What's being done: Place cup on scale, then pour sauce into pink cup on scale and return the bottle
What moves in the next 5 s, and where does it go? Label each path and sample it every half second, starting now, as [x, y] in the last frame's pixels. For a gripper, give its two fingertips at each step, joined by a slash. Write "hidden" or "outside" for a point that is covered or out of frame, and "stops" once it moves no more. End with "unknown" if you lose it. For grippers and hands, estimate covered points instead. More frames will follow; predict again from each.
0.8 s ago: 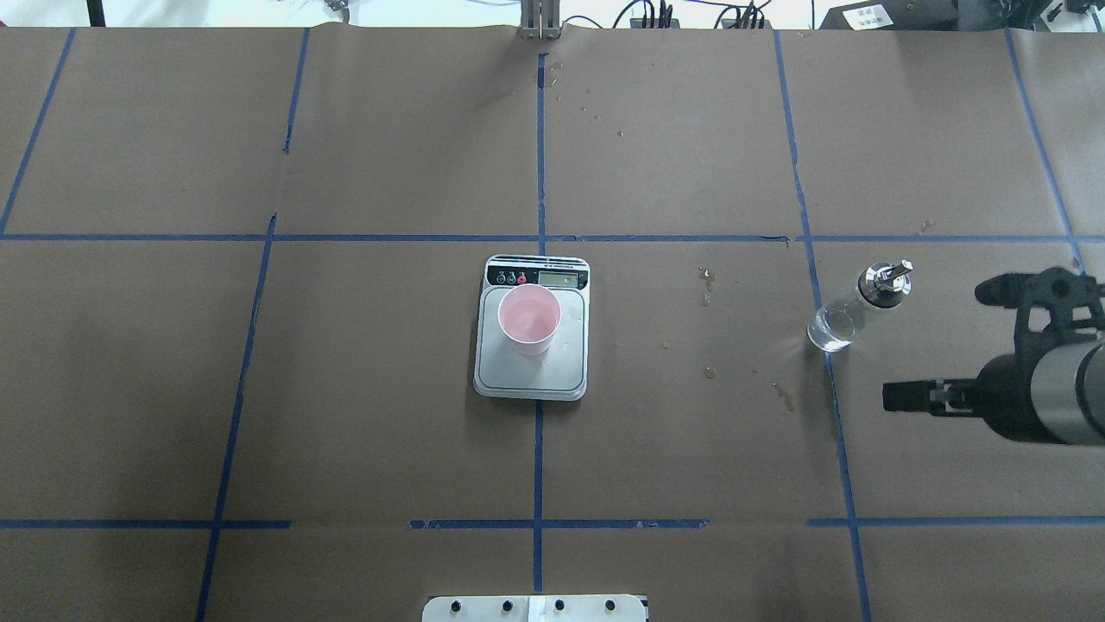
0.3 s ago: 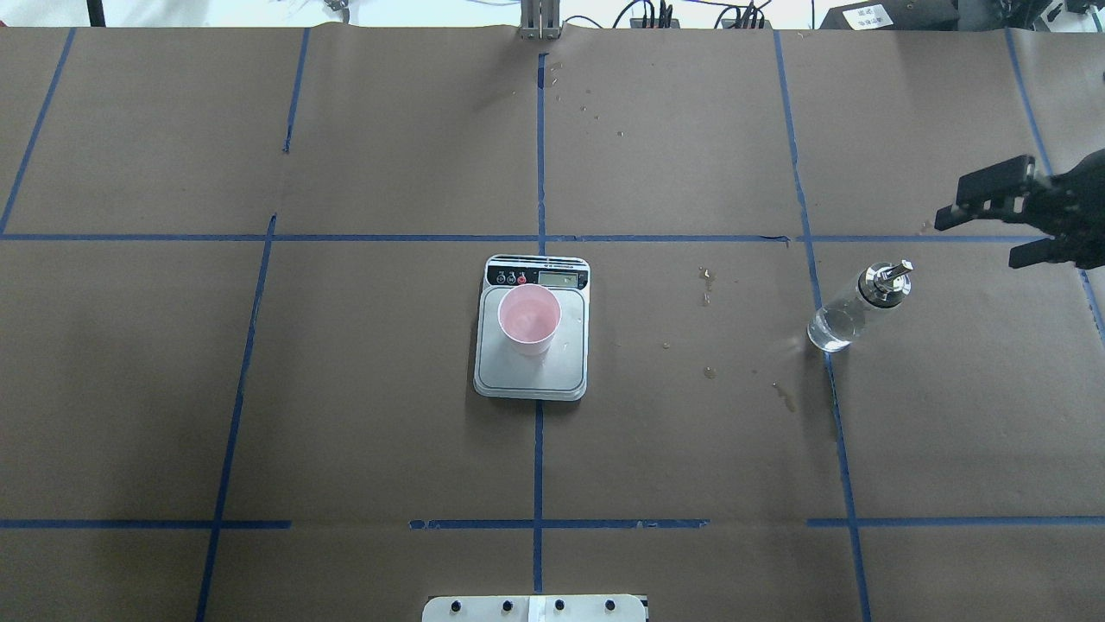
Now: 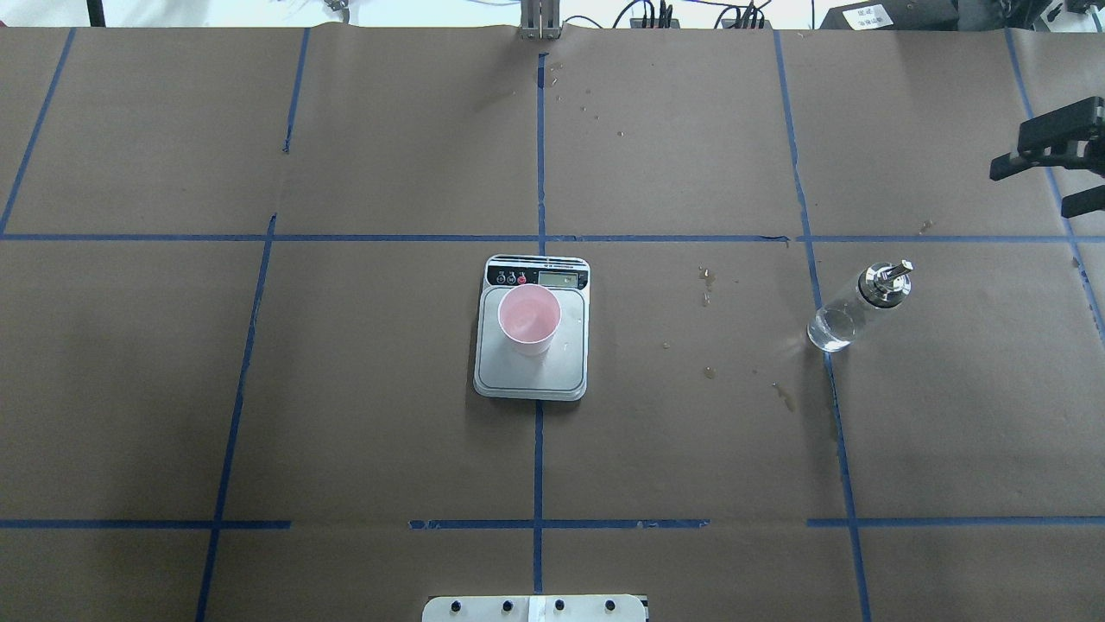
robot's right gripper: [995, 174]/[1061, 207] [1103, 154]/outside outside outside outside outside outside outside outside stops

